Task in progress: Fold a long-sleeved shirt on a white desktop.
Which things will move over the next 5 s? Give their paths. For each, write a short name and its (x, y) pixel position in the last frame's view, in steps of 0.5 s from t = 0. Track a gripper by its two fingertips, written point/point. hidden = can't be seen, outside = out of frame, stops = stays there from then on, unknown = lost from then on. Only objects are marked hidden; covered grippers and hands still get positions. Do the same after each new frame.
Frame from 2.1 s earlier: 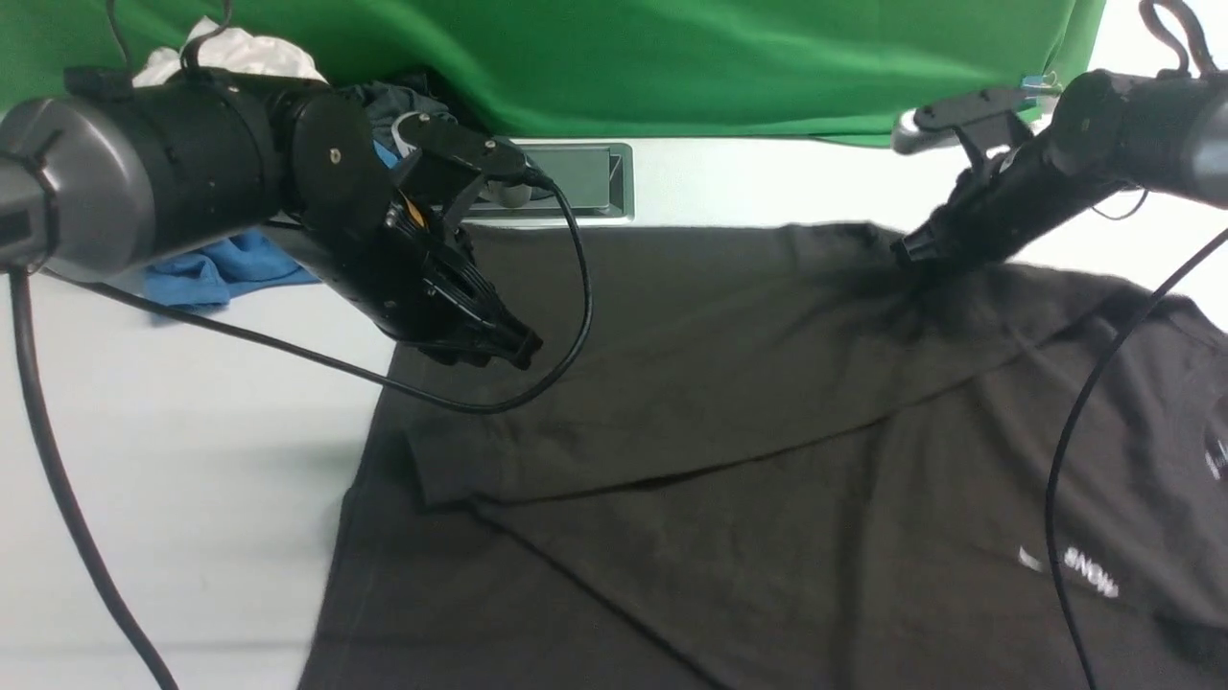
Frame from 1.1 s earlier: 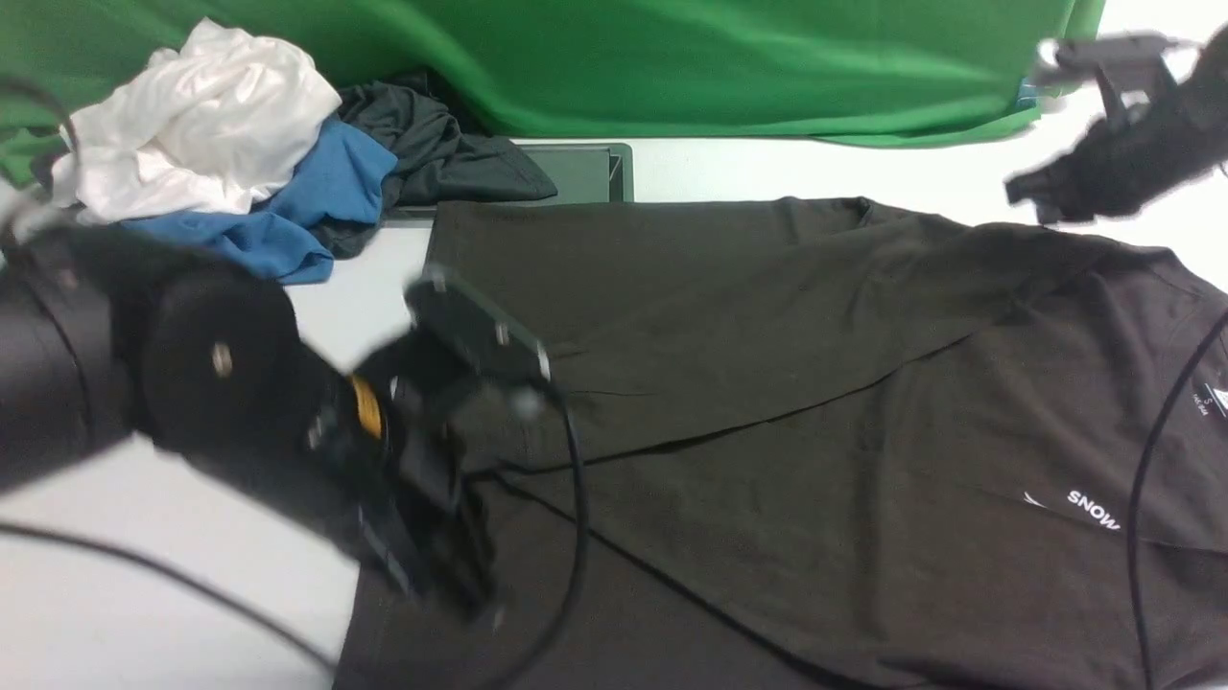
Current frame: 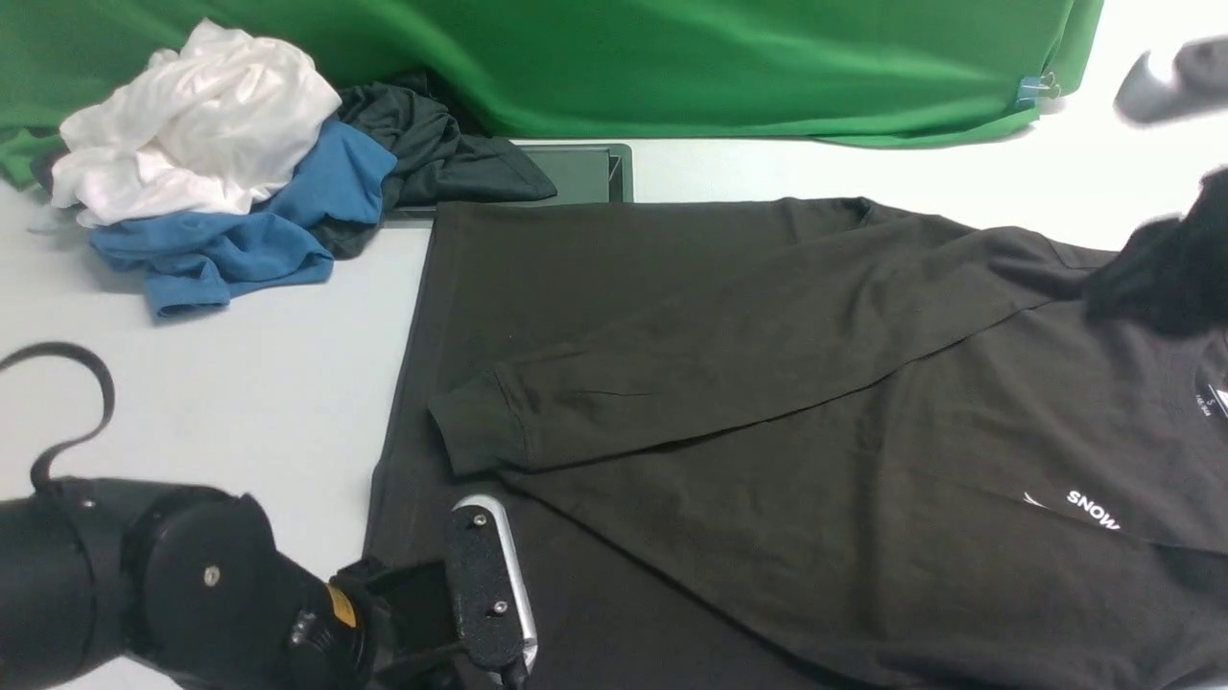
dark grey long-sleeved shirt: (802, 464) (802, 464) (802, 464) (802, 464) (802, 464) (813, 478) (827, 478) (823, 426) (818, 374) (819, 360) (821, 354)
robot's left gripper: outside outside outside (406, 644)/(407, 650) (419, 657)/(420, 663) (400, 678)/(401, 683) (421, 529)/(423, 535) (435, 343)/(437, 346) (443, 254)/(445, 257) (457, 221)/(462, 227) (415, 96)/(437, 117)
robot's right gripper: (1093, 317)/(1114, 313) (1067, 346)/(1088, 340) (1067, 368)/(1090, 361) outside outside outside outside outside (1214, 288)/(1225, 292) (1174, 218)/outside (976, 256)/(979, 256)

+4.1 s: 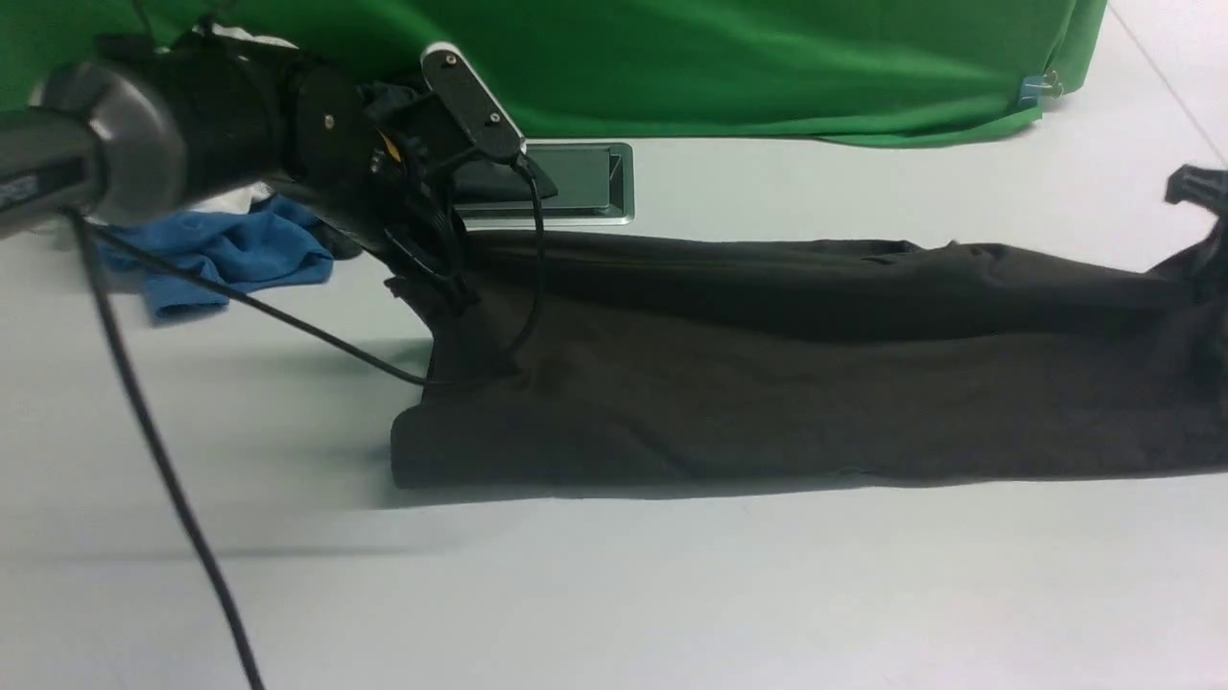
dark grey long-sleeved shirt: (817, 364) (819, 358) (821, 353) (823, 347) (823, 347) (823, 347) (825, 348) (851, 352) (928, 357) (881, 335) (813, 346)
robot's left gripper: (442, 253)/(444, 256) (454, 187)/(464, 201) (431, 120)/(439, 127) (595, 287)/(596, 289) (562, 333)/(564, 335) (460, 441)/(463, 443) (459, 430)/(462, 432) (457, 440)/(459, 442) stops
robot's right gripper: (1195, 291)/(1206, 295) (1198, 185)/outside (923, 274)/(926, 274) (870, 218)/(873, 217) (1062, 160)/(1068, 159) outside (1215, 373)/outside outside outside (980, 106)/(993, 108) (717, 185)/(729, 185)

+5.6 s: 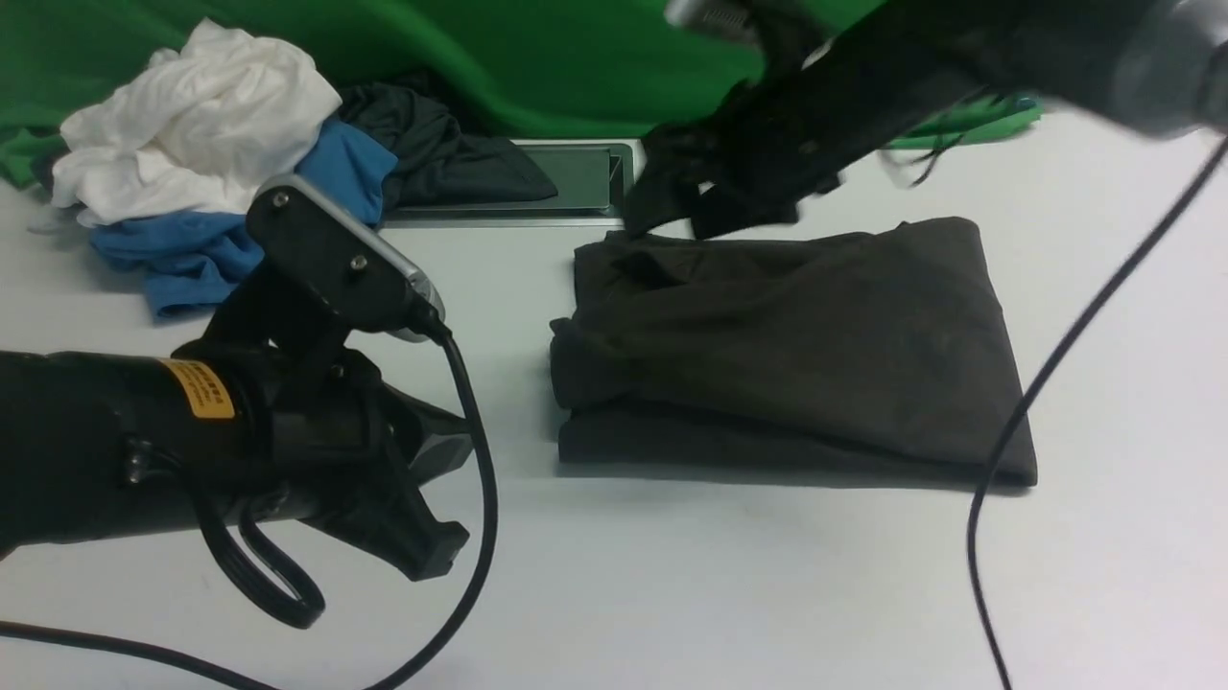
robot's left gripper: (455, 445)/(458, 447) (492, 379)/(495, 381) (635, 338)/(636, 339) (601, 411)/(603, 413) (529, 220)/(531, 222) (307, 360)/(311, 363) (230, 372)/(234, 375) (239, 391)/(243, 393) stops
robot's right gripper: (636, 225)/(697, 232) (966, 287)/(970, 286) (963, 253)/(966, 252) (962, 276)/(966, 275) (965, 249)/(971, 248) (1137, 147)/(1145, 145) outside outside outside outside outside

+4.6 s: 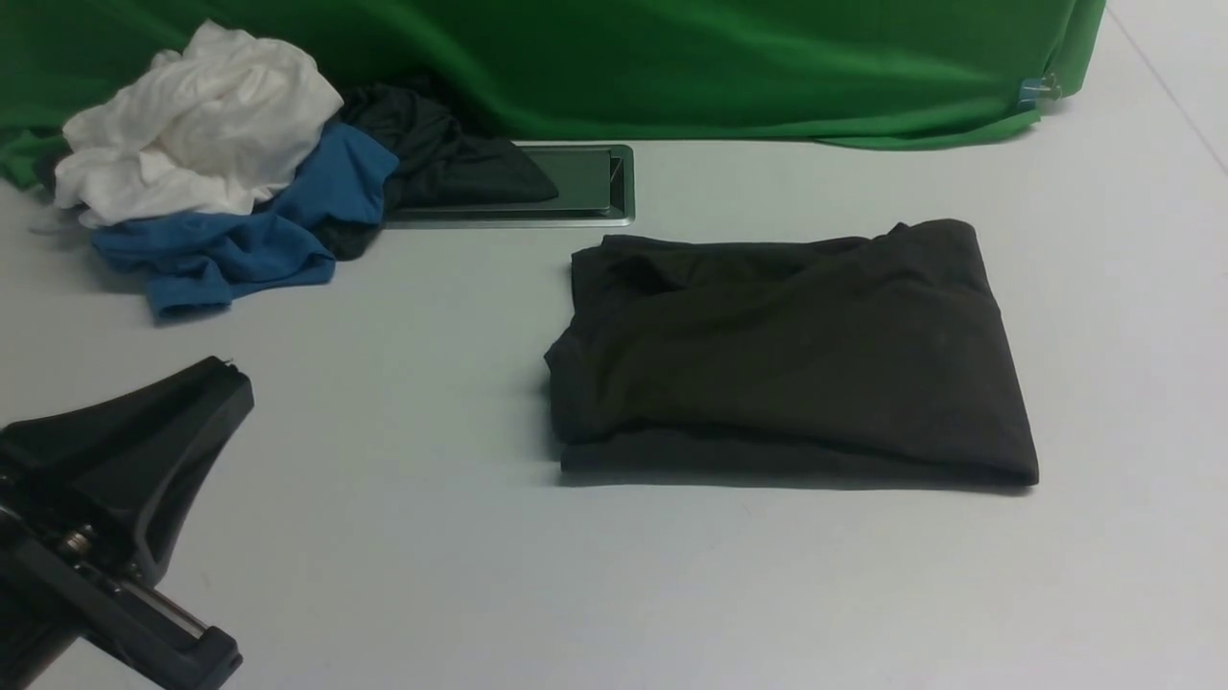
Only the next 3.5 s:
robot's left gripper: (239, 391)/(243, 393) (239, 391)/(243, 393) (239, 391)/(243, 393) (43, 448)/(47, 448) (93, 584)/(97, 585) stops

